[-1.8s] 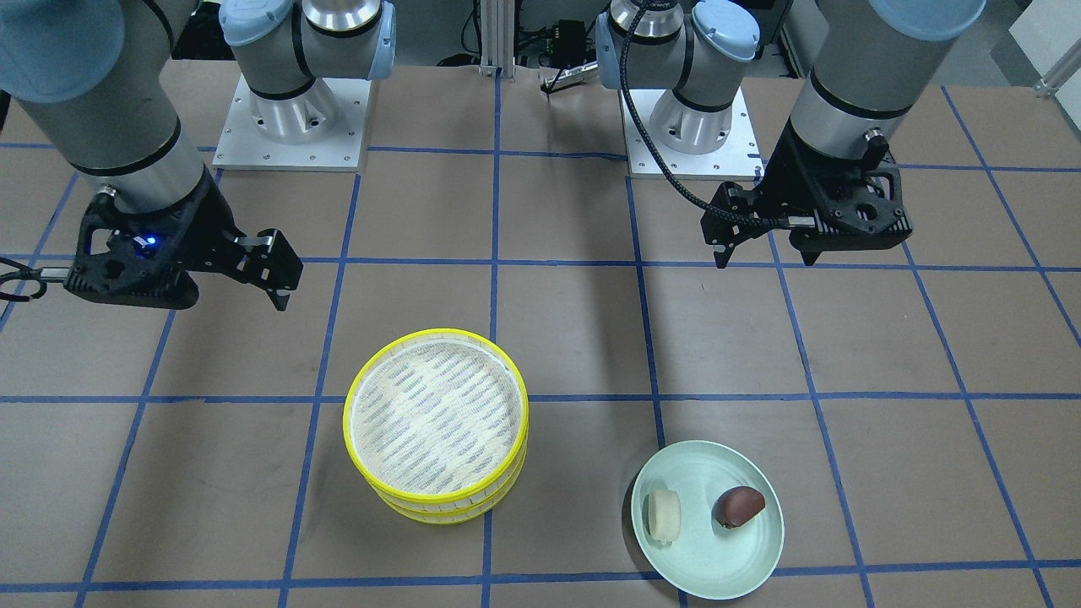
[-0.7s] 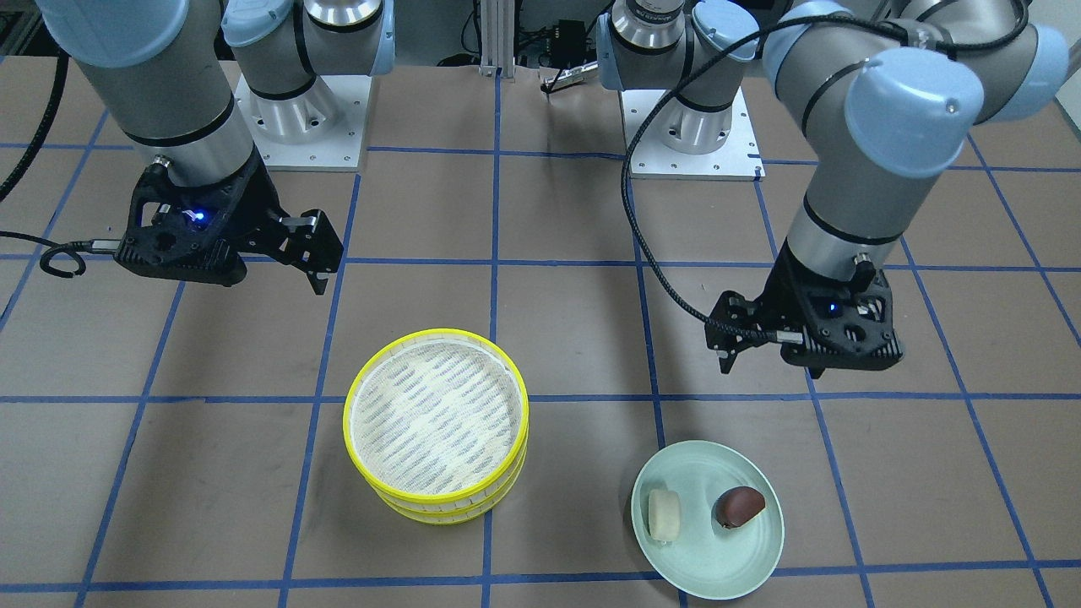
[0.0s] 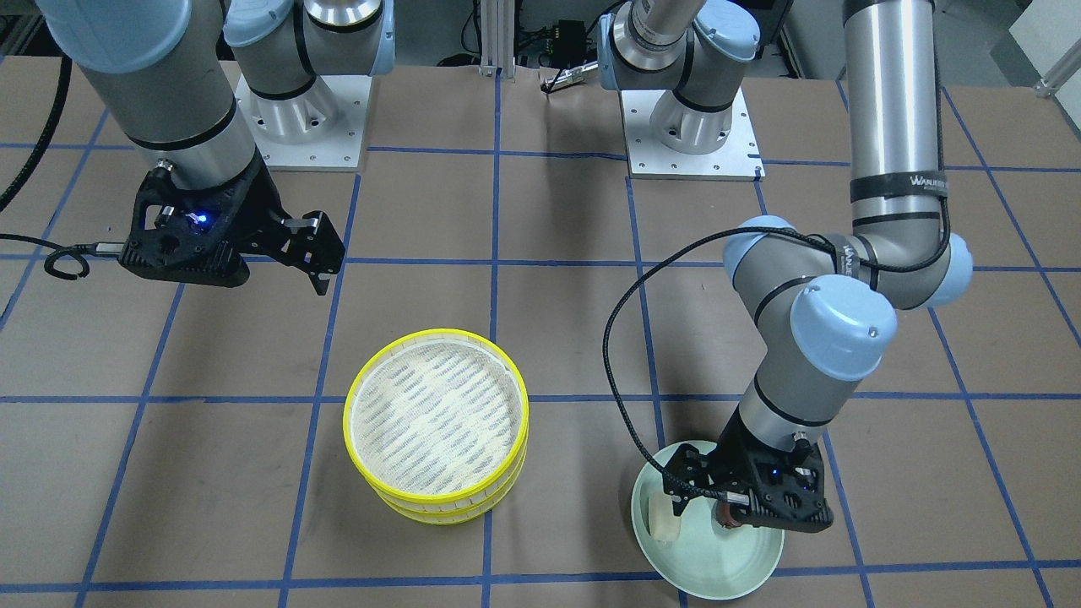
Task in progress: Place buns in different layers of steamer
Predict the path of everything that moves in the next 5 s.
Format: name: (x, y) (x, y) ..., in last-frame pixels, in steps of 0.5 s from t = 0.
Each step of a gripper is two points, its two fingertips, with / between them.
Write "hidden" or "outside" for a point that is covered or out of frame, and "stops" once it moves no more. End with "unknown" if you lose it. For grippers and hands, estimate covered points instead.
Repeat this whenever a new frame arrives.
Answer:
yellow-rimmed steamer layer: (436, 421) (436, 421) (436, 421) (436, 421) (436, 421) (435, 421) (433, 424) (409, 415) (349, 388) (310, 372) (301, 370)
white bun: (662, 515) (662, 515) (662, 515) (662, 515) (662, 515) (670, 506) (691, 479) (686, 455) (638, 435) (611, 424) hidden
robot's left gripper: (750, 519)/(679, 510) (709, 541)/(646, 530) (699, 543)/(638, 531) (693, 543)/(643, 531) (686, 540)/(646, 530) (680, 531)/(669, 528) (700, 503)/(691, 501) (712, 464)/(705, 463) (674, 444)/(667, 444) (573, 434)/(566, 434) (481, 442)/(475, 442)
robot's right gripper: (323, 290)/(240, 282) (323, 289)/(240, 282) (326, 290)/(244, 282) (341, 362)/(261, 354) (372, 417)/(304, 408) (380, 422)/(331, 415) (366, 418)/(350, 416) (347, 405)/(341, 404) (290, 379)/(282, 378) (211, 368)/(203, 368) (205, 364)/(197, 364)

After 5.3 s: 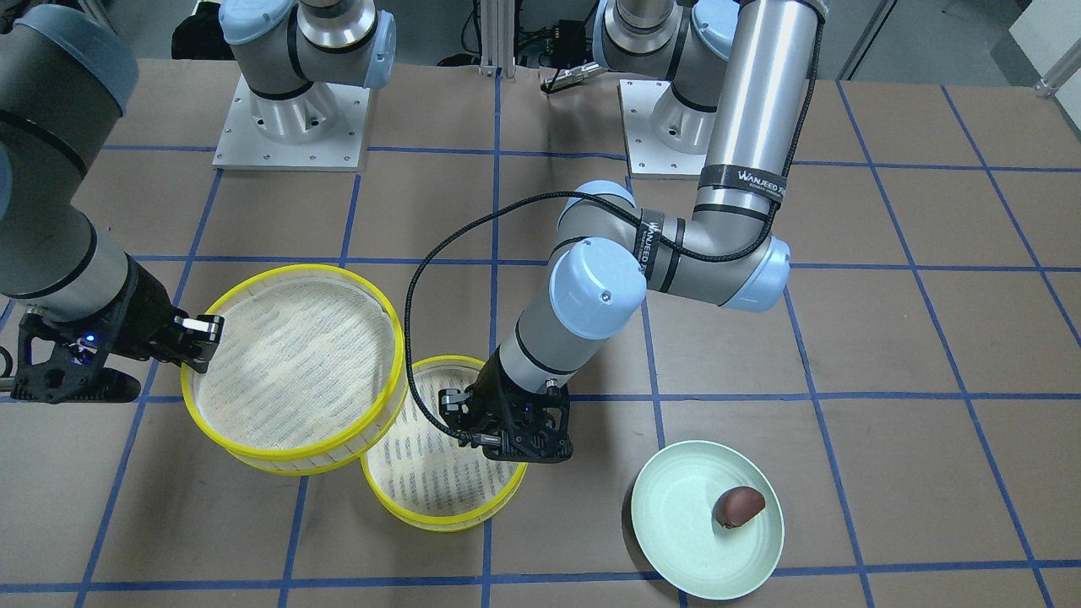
yellow-rimmed steamer layer: (296, 368) (296, 368) (296, 368) (296, 368) (296, 368) (330, 387) (390, 414) (419, 419) (437, 421) stops
robot's left gripper: (468, 443)/(461, 442) (492, 440)/(437, 439) (597, 474)/(525, 467) (721, 498)/(649, 478) (765, 501)/(701, 463) (768, 506)/(709, 463) (772, 532)/(712, 487) (759, 533)/(709, 494) (747, 524)/(726, 508) (753, 517)/(740, 510) (750, 501)/(741, 498)
robot's right gripper: (206, 365)/(199, 365) (207, 365)/(199, 365) (207, 365)/(199, 365) (207, 364)/(199, 364) (208, 364)/(200, 364) (226, 368)/(218, 367) (310, 401)/(303, 400) (353, 410)/(346, 409) (357, 406)/(350, 404) stops

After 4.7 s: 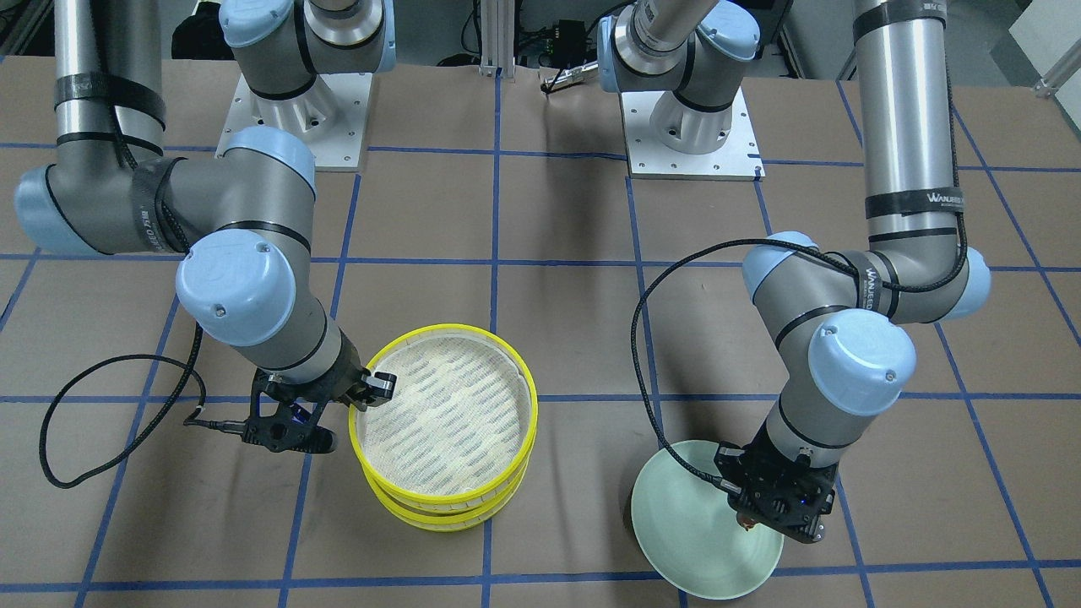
brown bun: (747, 512) (721, 497) (696, 482) (660, 463) (596, 438) (533, 413) (492, 411) (489, 434) stops
robot's left gripper: (755, 513)/(742, 507) (743, 496)/(735, 493) (711, 483)/(702, 481) (650, 462)/(642, 462) (563, 427)/(555, 428) (503, 398)/(495, 400) (504, 398)/(483, 406) (530, 389)/(469, 411) (628, 406)/(557, 415) (737, 362)/(659, 361) (777, 274)/(697, 273)
robot's right gripper: (365, 403)/(358, 402) (363, 406)/(356, 405) (363, 409)/(356, 408) (364, 408)/(357, 407) (362, 410)/(356, 409) (366, 412)/(348, 409) (358, 415)/(311, 409) (277, 384)/(217, 379) (232, 345)/(166, 340) stops

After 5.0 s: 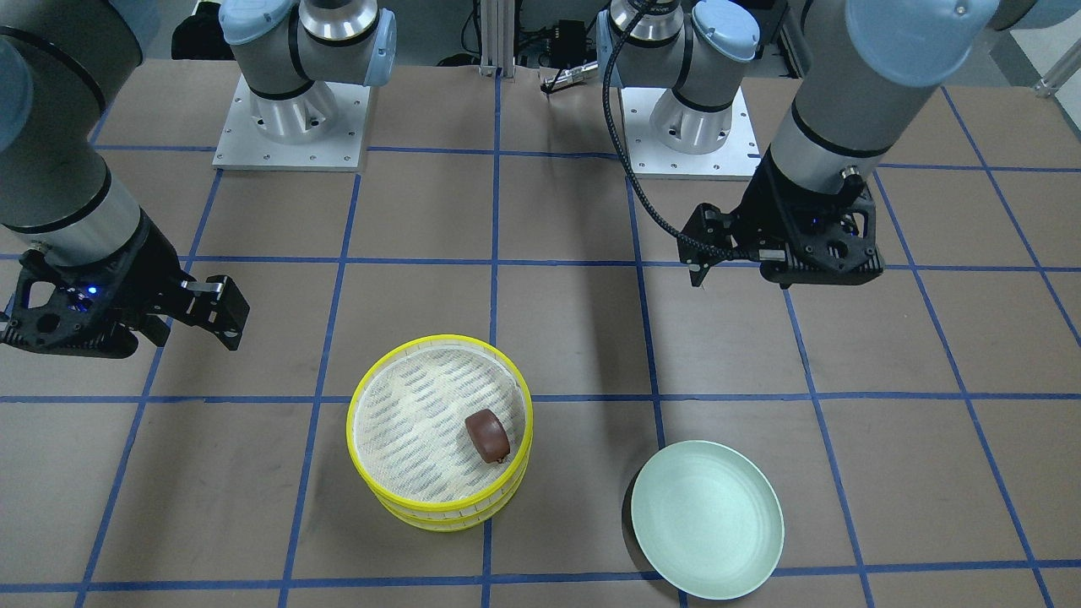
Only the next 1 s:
robot's left gripper: (778, 272)/(698, 270) (781, 251)/(702, 250) (782, 242)/(704, 242)

